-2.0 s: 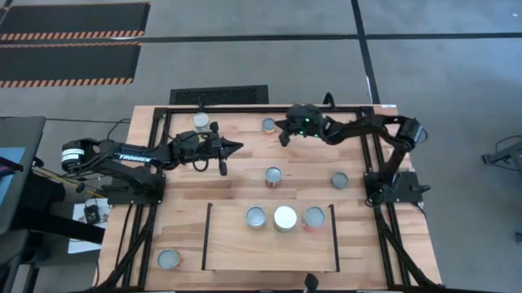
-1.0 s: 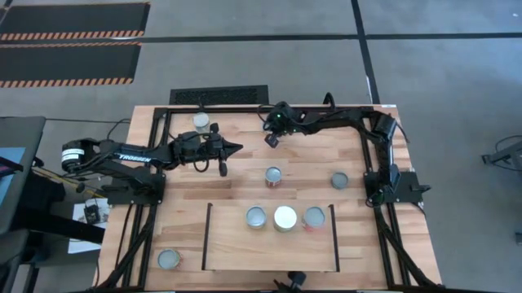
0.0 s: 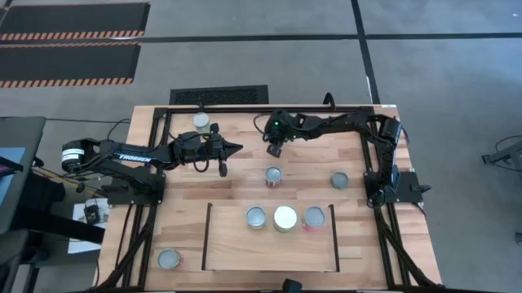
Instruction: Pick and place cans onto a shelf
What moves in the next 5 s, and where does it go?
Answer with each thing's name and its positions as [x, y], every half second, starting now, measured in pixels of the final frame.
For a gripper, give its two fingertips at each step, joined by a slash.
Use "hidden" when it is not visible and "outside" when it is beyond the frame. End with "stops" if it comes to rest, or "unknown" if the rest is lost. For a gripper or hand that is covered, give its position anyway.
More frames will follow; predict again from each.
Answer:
orange-labelled can: hidden hidden hidden hidden [270, 145] [269, 154] [267, 165] [265, 172] [263, 174] [258, 175] [251, 176]
robot's left gripper: [243, 147]/[243, 147] [243, 147]/[243, 147] [243, 147]/[243, 148] [243, 148]/[243, 148] [242, 154]/[242, 154] [246, 155]/[245, 158] [256, 158]/[254, 166] [259, 166]/[255, 173] [258, 172]/[254, 178] [256, 177]/[255, 177] [254, 173]/[254, 173]
robot's right gripper: [268, 139]/[271, 133] [269, 141]/[271, 134] [271, 138]/[272, 135] [270, 139]/[270, 139] [268, 146]/[268, 146] [269, 166]/[268, 165] [269, 173]/[269, 173] [269, 175]/[269, 175] [266, 177]/[266, 177] [265, 177]/[265, 176] [270, 165]/[265, 158]

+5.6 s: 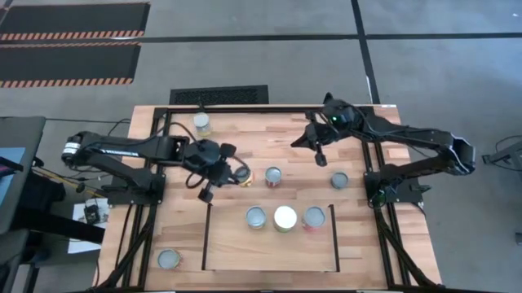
orange-labelled can: [243, 177] [230, 199] [230, 210] [230, 217] [229, 217] [228, 219] [226, 227] [225, 229] [225, 229] [226, 227] [227, 223]
robot's left gripper: [238, 183]/[238, 183] [226, 207]/[226, 207] [226, 221]/[226, 221] [226, 226]/[226, 226] [226, 224]/[225, 225] [227, 226]/[227, 228] [229, 223]/[228, 228] [233, 218]/[233, 218] [229, 228]/[229, 228] [231, 223]/[231, 223] [231, 219]/[231, 219]
robot's right gripper: [291, 145]/[291, 145] [297, 144]/[297, 144] [297, 144]/[297, 143] [297, 144]/[297, 143] [297, 144]/[297, 143] [297, 144]/[297, 143] [297, 144]/[297, 143] [306, 146]/[306, 145] [308, 142]/[308, 141] stops

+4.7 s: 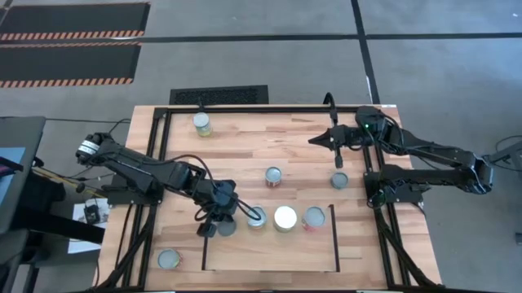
red and white can: [273, 177] [273, 177] [273, 177] [273, 177] [273, 177] [273, 177] [273, 176] [273, 173] [263, 160] [250, 171] [250, 225]
robot's left gripper: [231, 221]/[231, 221] [233, 216]/[233, 216] [235, 192]/[235, 192] [238, 164]/[238, 164] [246, 167]/[246, 167] [263, 174]/[262, 177] [272, 176]/[269, 183] [271, 175]/[270, 179] [263, 167]/[263, 167] [247, 179]/[247, 179] [244, 236]/[244, 236]

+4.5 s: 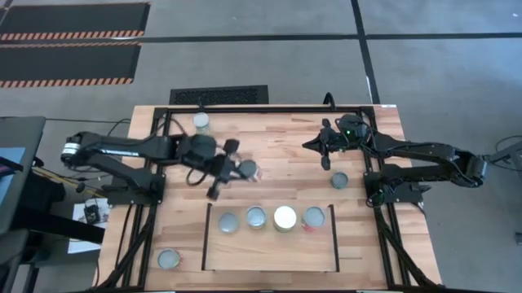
red and white can: [250, 171] [250, 225] [256, 249] [256, 241] stops
robot's left gripper: [247, 179]/[247, 179] [244, 236]/[244, 236] [253, 260]/[253, 260] [254, 252]/[254, 252] [256, 252]/[256, 252] [256, 249]/[255, 250] [256, 248]/[254, 253] [260, 239]/[260, 239] [261, 201]/[261, 201] [255, 151]/[255, 151] [247, 137]/[247, 137]
robot's right gripper: [302, 145]/[302, 145] [302, 145]/[302, 144] [302, 145]/[302, 145] [302, 148]/[302, 147] [302, 149]/[302, 148] [302, 149]/[302, 148] [302, 149]/[302, 148] [302, 149]/[302, 149] [300, 144]/[300, 144] [304, 147]/[304, 147] [329, 172]/[329, 172]

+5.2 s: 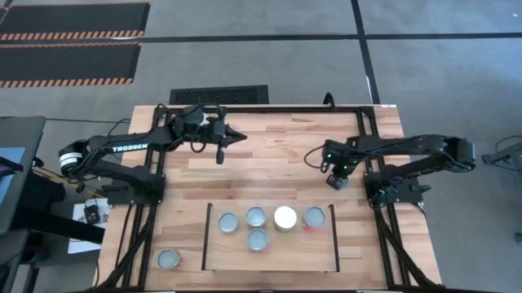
teal-labelled can: [339, 181] [321, 174] [301, 170] [301, 168] [294, 167] [288, 165] [266, 167] [250, 169] [246, 173] [245, 174] [243, 170]
robot's left gripper: [246, 137]/[246, 137] [246, 136]/[246, 136] [243, 143]/[243, 143] [242, 148]/[242, 148] [242, 149]/[242, 149] [242, 155]/[242, 156] [244, 163]/[244, 163] [242, 163]/[241, 169] [242, 169]/[240, 175] [241, 174]/[240, 176] [240, 175]/[240, 175]
robot's right gripper: [335, 176]/[335, 176] [316, 171]/[316, 170] [296, 164]/[296, 164] [309, 172]/[308, 165] [302, 173]/[301, 168] [290, 170]/[290, 169] [269, 171]/[269, 171] [255, 173]/[255, 173] [251, 177]/[251, 177] [249, 176]/[248, 176] [249, 177]/[245, 172]

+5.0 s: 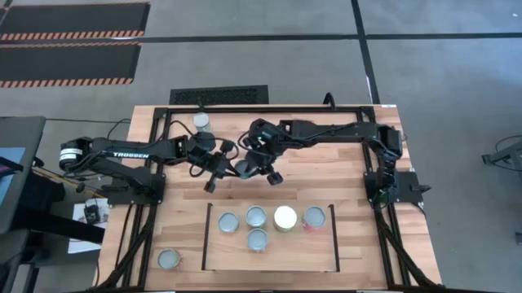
teal-labelled can: [243, 170] [242, 175] [236, 187] [228, 218] [229, 248] [230, 247] [228, 242] [230, 239] stops
robot's left gripper: [240, 175]/[240, 175] [238, 181]/[238, 181] [232, 194]/[232, 194] [220, 226]/[220, 226] [226, 263]/[226, 263] [228, 255]/[228, 255] [227, 250]/[227, 251] [229, 247]/[228, 249] [230, 248]/[229, 251] [227, 254]/[226, 256] [195, 262]/[195, 262]
robot's right gripper: [249, 177]/[245, 172] [270, 156]/[270, 155] [278, 143]/[278, 143] [277, 137]/[277, 137] stops

